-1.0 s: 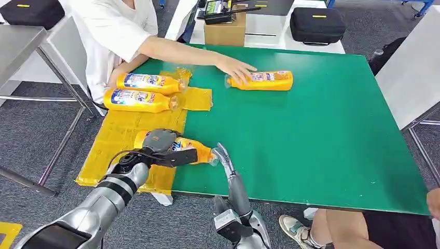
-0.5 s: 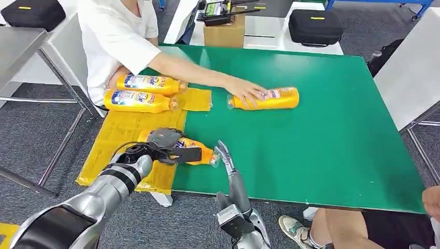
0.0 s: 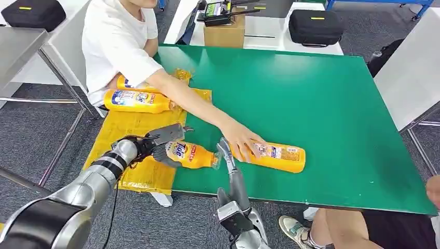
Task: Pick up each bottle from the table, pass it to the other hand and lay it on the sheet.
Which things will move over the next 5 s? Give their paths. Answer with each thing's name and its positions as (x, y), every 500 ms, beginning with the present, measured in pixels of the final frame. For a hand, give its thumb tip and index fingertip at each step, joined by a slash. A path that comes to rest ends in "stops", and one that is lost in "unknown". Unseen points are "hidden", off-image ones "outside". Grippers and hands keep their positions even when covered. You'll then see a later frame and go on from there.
orange detergent bottle: (177, 152) (176, 153) (173, 153) (140, 138) (128, 121) stops
orange detergent bottle: (267, 155) (261, 157) (254, 158) (251, 158) (247, 153) (246, 150) (247, 148) (242, 145) (231, 141) (212, 146) (189, 156)
grey computer mouse: hidden (417, 150) (406, 162) (390, 180) (387, 185) (397, 182) (410, 186) (417, 188) hidden hidden hidden
left robot hand: (179, 165)/(193, 129) (135, 147)/(132, 117) (102, 151)/(96, 120) (103, 159)/(97, 123) (123, 151)/(116, 120) (130, 151)/(120, 124) (131, 154)/(117, 128) (133, 156)/(116, 131) (136, 160)/(118, 134) (165, 179)/(144, 147) (201, 200)/(177, 163)
right robot hand: (221, 189)/(219, 144) (230, 198)/(242, 155) (255, 193)/(271, 154) (267, 179)/(278, 141) (254, 165)/(262, 133) (251, 158)/(256, 131) (250, 157)/(253, 133) (247, 158)/(249, 136) (240, 161)/(244, 136) (218, 170)/(226, 139) (193, 182)/(204, 144)
human hand (person in white shirt) on the left: (265, 142)/(260, 156) (241, 142)/(237, 156) (214, 147)/(206, 160) (156, 129)/(155, 140) (140, 113)/(135, 124) outside outside outside outside outside (170, 21)/(174, 29)
second person's hand: (430, 194)/(437, 207) (423, 171)/(412, 166) (410, 174)/(389, 163) (396, 192)/(374, 182) (392, 197)/(370, 185) (400, 194)/(383, 180) (415, 197)/(396, 185) (424, 200)/(403, 189) outside outside outside

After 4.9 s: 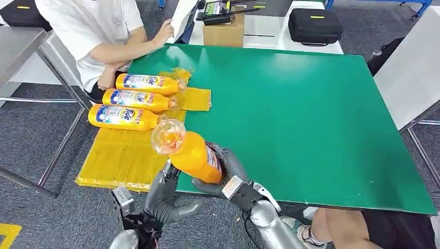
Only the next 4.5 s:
orange detergent bottle: (191, 155) (179, 158) (167, 162) (160, 159) (157, 151) (154, 143) (155, 144) (160, 145) (162, 149) (164, 149)
left robot hand: (202, 202)/(179, 163) (196, 193)/(171, 162) (191, 184)/(163, 160) (181, 175)/(159, 152) (168, 165)/(159, 140) (155, 155)/(159, 127) (156, 155)/(164, 129) (159, 161)/(171, 128) (166, 171)/(171, 129) (140, 164)/(129, 134)
right robot hand: (194, 181)/(206, 144) (188, 187)/(193, 146) (182, 192)/(180, 148) (182, 198)/(176, 150) (186, 203)/(177, 150) (189, 208)/(179, 151) (199, 203)/(187, 148) (203, 202)/(192, 147) (214, 192)/(206, 138) (235, 183)/(270, 140)
human hand (person in white shirt) on the left: (170, 20)/(174, 29) (171, 23)/(175, 30) (173, 26)/(177, 32) stops
second person's hand: outside outside outside outside outside outside outside outside (435, 208)/(424, 202) (425, 199)/(410, 193)

